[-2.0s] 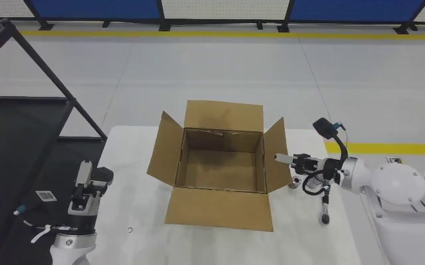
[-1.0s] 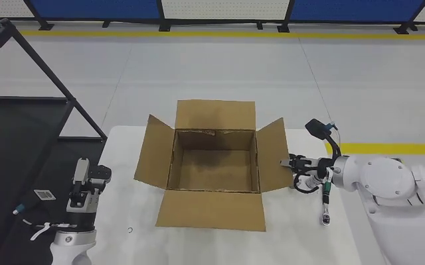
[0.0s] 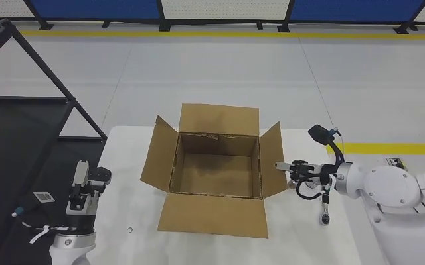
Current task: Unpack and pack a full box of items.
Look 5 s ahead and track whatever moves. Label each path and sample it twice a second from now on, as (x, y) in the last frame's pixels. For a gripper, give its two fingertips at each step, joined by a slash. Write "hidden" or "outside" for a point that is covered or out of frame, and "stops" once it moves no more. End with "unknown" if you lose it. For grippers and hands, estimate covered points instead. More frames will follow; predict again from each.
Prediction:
robot's left gripper: (101, 169)/(81, 162) (102, 168)/(82, 160) (108, 166)/(85, 158) (108, 167)/(84, 158) (98, 164)/(71, 155) stops
robot's right gripper: (275, 165)/(292, 169) (297, 160)/(323, 169) (317, 164)/(331, 172) (318, 164)/(334, 170) (332, 173)/(352, 178) (331, 176)/(351, 183) (325, 186)/(360, 190) (318, 199)/(357, 202) (315, 199)/(354, 204) (312, 200)/(348, 204) (318, 200)/(337, 203)

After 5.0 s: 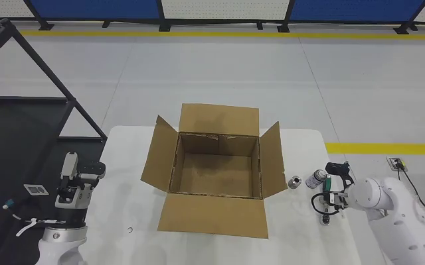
green-handled ratchet wrench: (326, 199) (326, 199) (326, 199) (327, 199) (327, 198) (331, 194) (345, 183) (349, 179) (342, 163) (323, 138) (304, 132)
robot's left gripper: (96, 163)/(70, 154) (96, 163)/(69, 154) (96, 163)/(70, 154) (96, 163)/(70, 154) (96, 163)/(70, 154) (96, 163)/(70, 154) (96, 163)/(69, 154) (96, 163)/(70, 154) (91, 162)/(67, 151) (77, 164)/(50, 152) (77, 164)/(50, 152)
robot's right gripper: (318, 200)/(337, 203) (319, 202)/(333, 204) (318, 201)/(333, 203) (319, 201)/(333, 204) (319, 202)/(331, 204) (329, 198)/(330, 198) (344, 184)/(345, 184) (346, 185)/(348, 185) (343, 166)/(345, 166) (311, 142)/(313, 141) (304, 140)/(306, 139)

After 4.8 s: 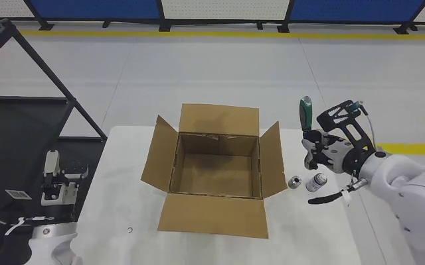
green-handled ratchet wrench: (308, 132) (299, 132) (240, 130) (217, 156) (217, 161) (218, 166) (220, 172) (224, 176) stops
robot's left gripper: (77, 164)/(50, 152) (78, 164)/(52, 152) (80, 167)/(58, 155) (77, 169)/(53, 157) (77, 169)/(53, 157) (81, 170)/(59, 160) (79, 171)/(57, 161) (76, 171)/(52, 161) stops
robot's right gripper: (304, 140)/(306, 139) (295, 140)/(297, 139) (239, 138)/(240, 137) (213, 159)/(214, 157) (214, 162)/(215, 160) (220, 168)/(221, 167) (222, 175)/(223, 174) (226, 178)/(227, 177) (227, 180)/(229, 177) (226, 180)/(231, 175) (222, 181)/(233, 169)

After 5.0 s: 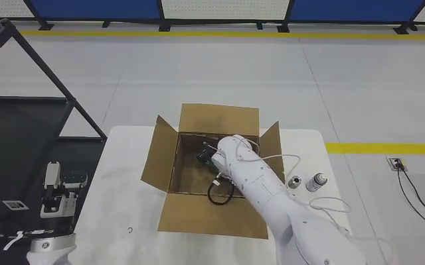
robot's left gripper: (75, 172)/(51, 163) (81, 171)/(59, 162) (79, 170)/(57, 161) (82, 169)/(61, 159) (82, 169)/(62, 159) (82, 170)/(61, 160) (83, 170)/(64, 160) (88, 170)/(70, 160) (96, 167)/(81, 156) (89, 165)/(73, 154) (88, 165)/(73, 154)
robot's right gripper: (222, 181)/(233, 169) (219, 175)/(230, 163) (212, 167)/(222, 154) (202, 159)/(211, 144) (194, 154)/(203, 134) (201, 177)/(223, 139) (200, 182)/(222, 141) (237, 161)/(272, 124) (310, 157)/(353, 145) (325, 171)/(365, 167) (324, 173)/(365, 168)

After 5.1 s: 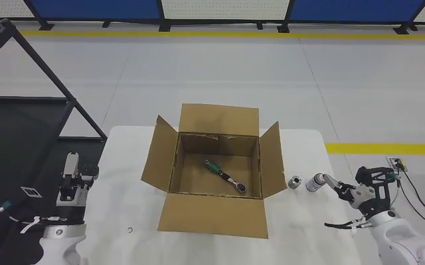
metal socket: (295, 182) (295, 182) (295, 182) (295, 182) (295, 182) (295, 182) (295, 182) (294, 182) (297, 177) (301, 168) (304, 164)
robot's right gripper: (321, 176)/(362, 170) (315, 183)/(354, 172) (286, 194)/(317, 169) (285, 192)/(315, 168) (279, 189)/(304, 162) (284, 191)/(308, 167) (283, 193)/(306, 169) (283, 192)/(303, 171) (289, 182)/(295, 177) (298, 168)/(305, 163) (301, 165)/(309, 159)

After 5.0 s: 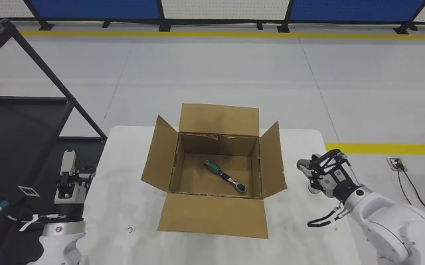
metal socket: (304, 164) (305, 162) (288, 144) (232, 159) (219, 161) (216, 159) (218, 157) (223, 158) (225, 161) stops
robot's right gripper: (301, 165)/(309, 159) (301, 162)/(310, 156) (283, 147)/(292, 139) (227, 156)/(232, 146) (218, 157)/(223, 148) (215, 159)/(220, 150) (210, 160)/(215, 153) (216, 156)/(222, 151) (219, 160)/(225, 155) stops

